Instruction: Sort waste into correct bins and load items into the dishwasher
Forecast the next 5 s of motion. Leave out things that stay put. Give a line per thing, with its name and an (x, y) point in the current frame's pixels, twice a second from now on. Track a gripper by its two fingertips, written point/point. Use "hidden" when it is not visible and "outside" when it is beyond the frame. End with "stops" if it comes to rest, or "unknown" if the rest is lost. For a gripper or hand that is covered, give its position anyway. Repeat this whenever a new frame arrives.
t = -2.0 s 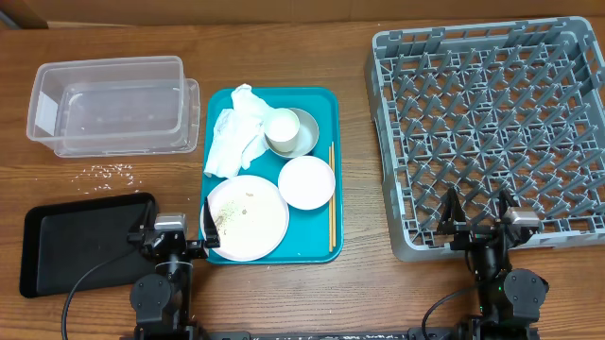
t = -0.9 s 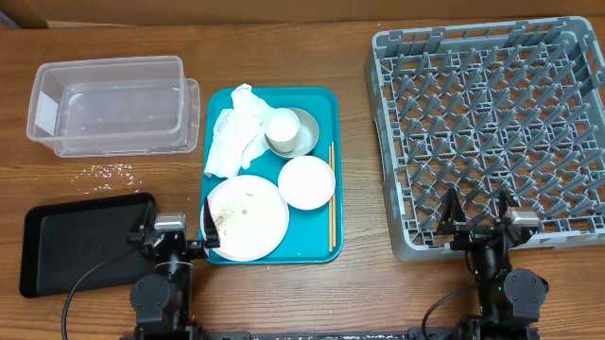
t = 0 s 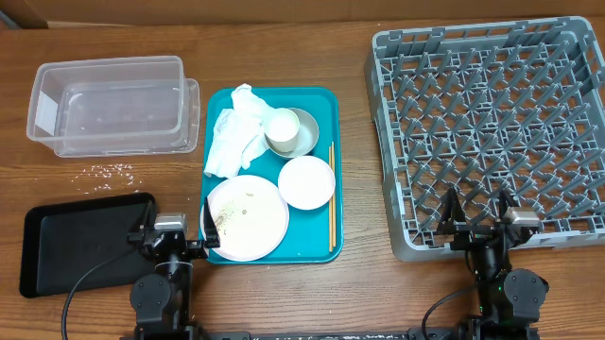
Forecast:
robot's left gripper: (152, 202)/(204, 199) (152, 202)/(204, 199) (152, 202)/(204, 199) (152, 202)/(204, 199) (152, 202)/(204, 199) (152, 202)/(204, 199) (154, 201)/(206, 199) (189, 187)/(227, 199) (163, 161)/(213, 165) (174, 113)/(225, 110) (192, 130)/(238, 125)

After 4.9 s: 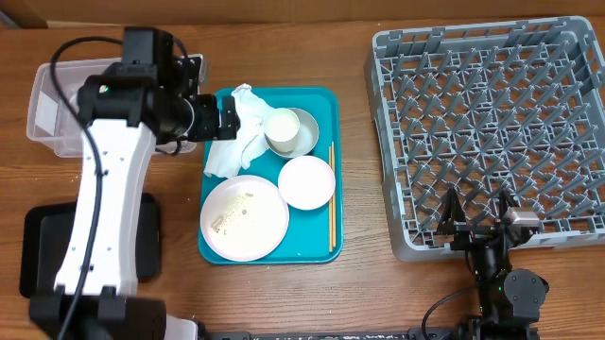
crumpled white napkin: (233, 140) (233, 140) (233, 140) (233, 142) (235, 139) (237, 137) (233, 124) (216, 94) (179, 82) (156, 97) (142, 112)
robot's left gripper: (189, 128)/(238, 123) (214, 142)/(240, 139) (220, 148)/(245, 149) (220, 152)/(236, 154) (233, 152)/(233, 152) (233, 141)/(233, 141) (233, 140)/(233, 140) (231, 103)/(231, 103) (145, 92)/(145, 92) (118, 76)/(120, 71) (142, 74)/(152, 61)

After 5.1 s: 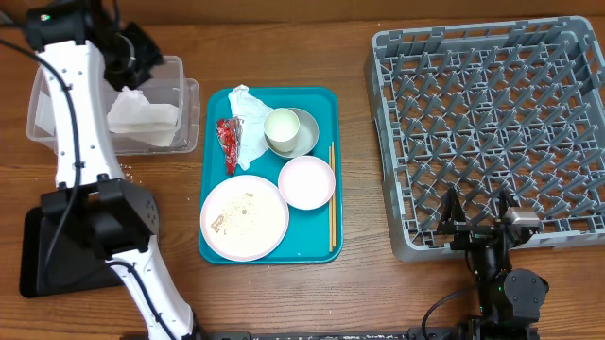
red wrapper: (229, 144) (229, 144) (229, 144) (229, 144) (231, 147) (228, 139) (208, 94) (175, 91) (154, 98) (136, 104) (136, 104)
robot's left gripper: (162, 75)/(176, 62) (238, 100)/(260, 97) (219, 129)/(239, 125) (226, 136)/(247, 132) (232, 145)/(242, 143) (238, 134)/(238, 134) (212, 77)/(212, 77) (121, 64)/(125, 58) (126, 86)/(144, 62) (214, 86)/(242, 79) (227, 109)/(252, 105)

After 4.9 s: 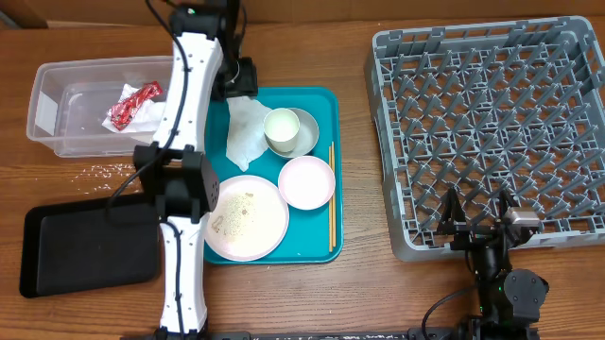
crumpled white napkin: (248, 127) (248, 131) (220, 102) (160, 91) (130, 100) (128, 107) stops
robot's left gripper: (225, 102)/(252, 98) (232, 127)/(254, 124) (235, 109)/(236, 109) (117, 63)/(117, 63) (102, 100)/(113, 75) (83, 92)/(99, 62) (39, 82)/(64, 52) (10, 175)/(56, 117) outside/(25, 139) (13, 194)/(41, 140) (16, 194)/(44, 140)
robot's right gripper: (451, 188)/(501, 190) (451, 188)/(501, 190) (451, 188)/(501, 190) (451, 188)/(501, 190) (451, 188)/(501, 190) (451, 188)/(501, 190) (451, 188)/(501, 190) (451, 188)/(501, 190) (449, 188)/(498, 189) (421, 213)/(438, 191) (434, 194)/(456, 172)

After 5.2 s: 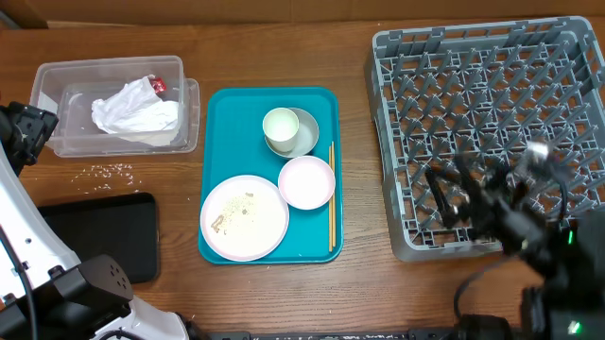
robot's right gripper: (424, 164)/(452, 149) (289, 171)/(334, 148) (250, 187)/(293, 173) (269, 163)/(305, 165) (273, 171)/(302, 176) (275, 179)/(300, 182) (272, 184)/(296, 186) (279, 186)/(292, 187) (288, 191)/(292, 192) (285, 181)/(286, 181) (277, 178)/(292, 179)

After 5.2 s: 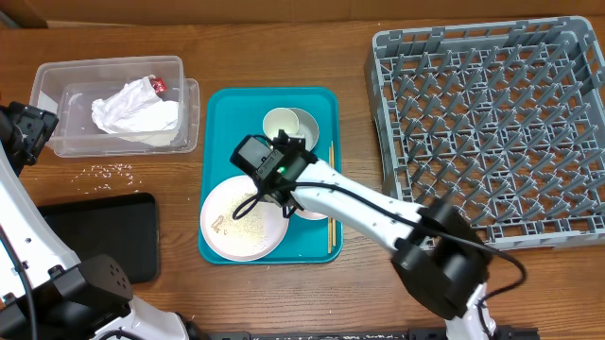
small pale pink bowl: (308, 193) (308, 194) (308, 195) (308, 196) (306, 185) (349, 150) (435, 91) (417, 71) (432, 65) (453, 66) (454, 76)
robot's right gripper: (280, 187)/(295, 188) (283, 191)/(298, 192) (284, 194)/(295, 194) (289, 195)/(291, 195) (285, 190)/(285, 190) (326, 110)/(326, 110) (427, 69)/(428, 69) (419, 46)/(419, 46) (432, 52)/(432, 52) (456, 50)/(456, 50) (471, 64)/(470, 69)

